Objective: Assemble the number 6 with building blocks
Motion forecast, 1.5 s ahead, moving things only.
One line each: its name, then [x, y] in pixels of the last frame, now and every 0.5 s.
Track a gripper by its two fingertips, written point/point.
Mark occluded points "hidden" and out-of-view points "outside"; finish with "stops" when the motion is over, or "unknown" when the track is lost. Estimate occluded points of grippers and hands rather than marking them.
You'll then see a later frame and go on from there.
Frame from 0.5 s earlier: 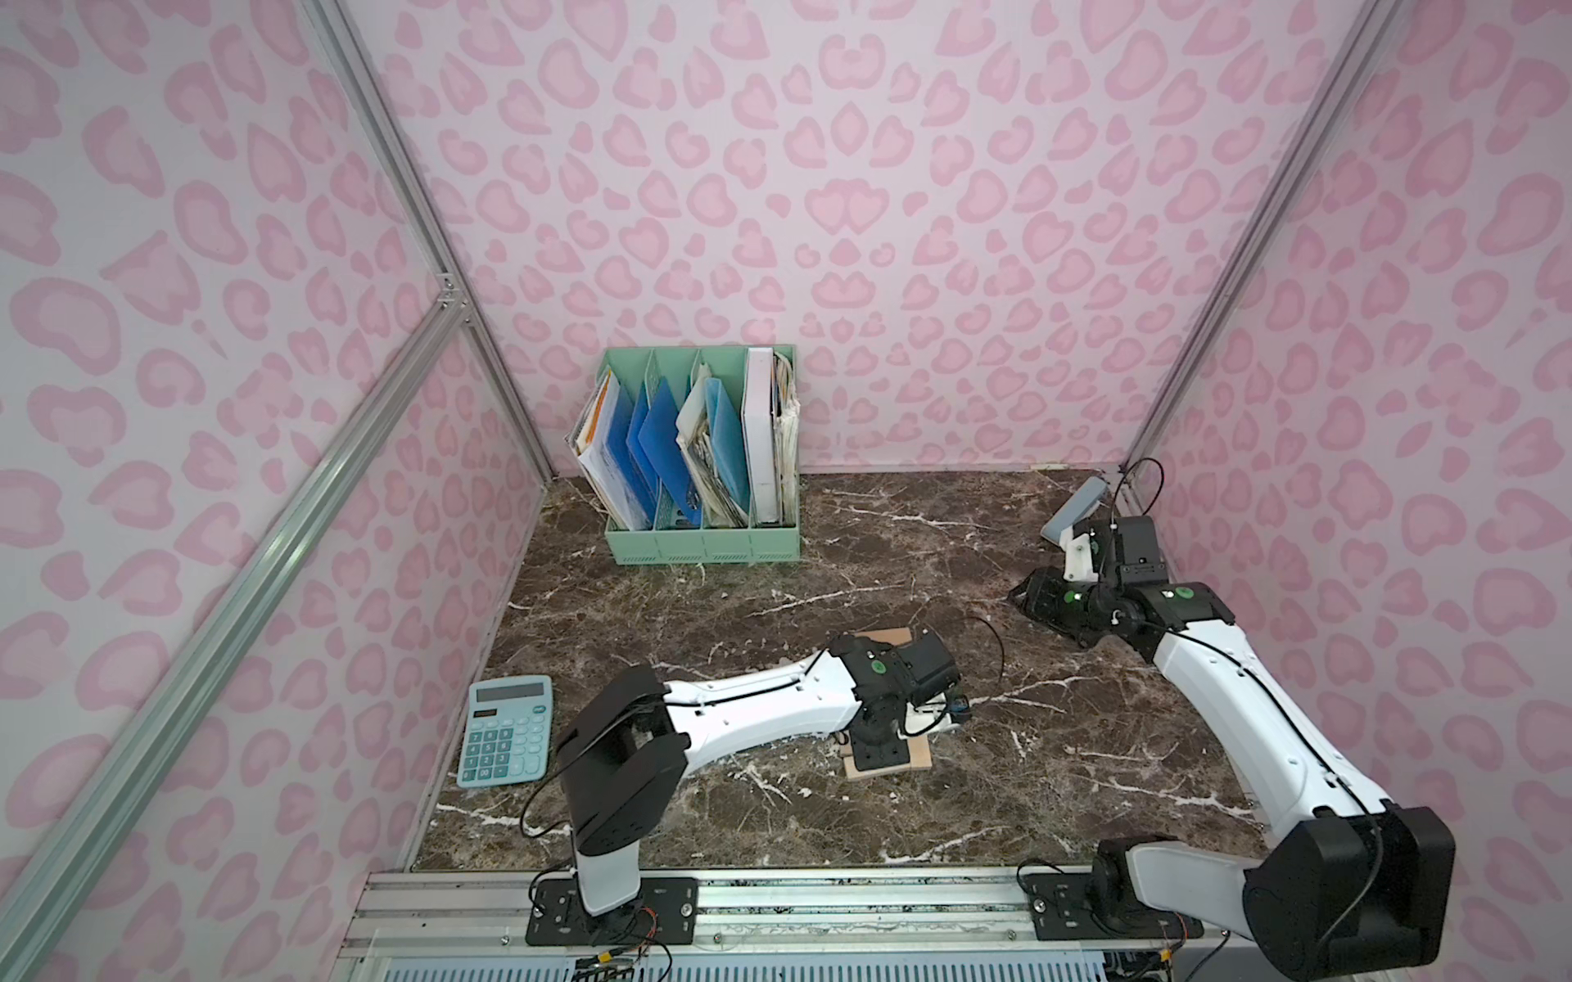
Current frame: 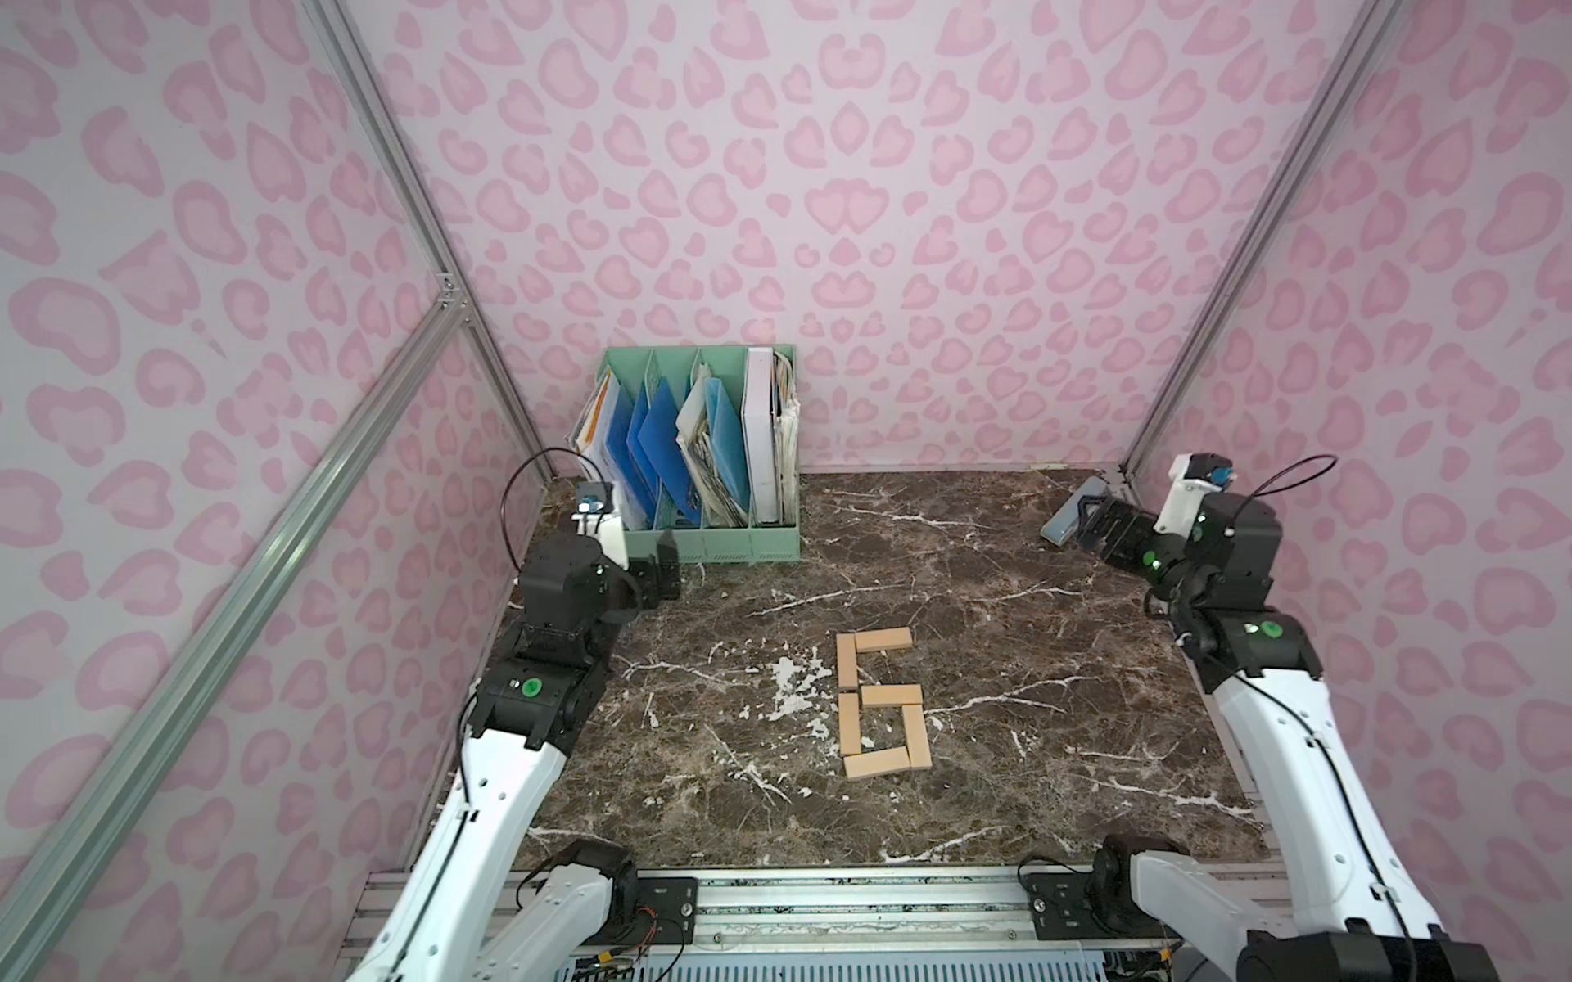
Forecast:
robot's left gripper: [593, 536]/[668, 537] [572, 628]/[632, 613] [607, 604]/[662, 595] [602, 608]/[661, 599]
robot's right gripper: [1083, 506]/[1145, 529] [1037, 610]/[1098, 610] [1029, 622]/[1089, 618] [1037, 596]/[1099, 592]

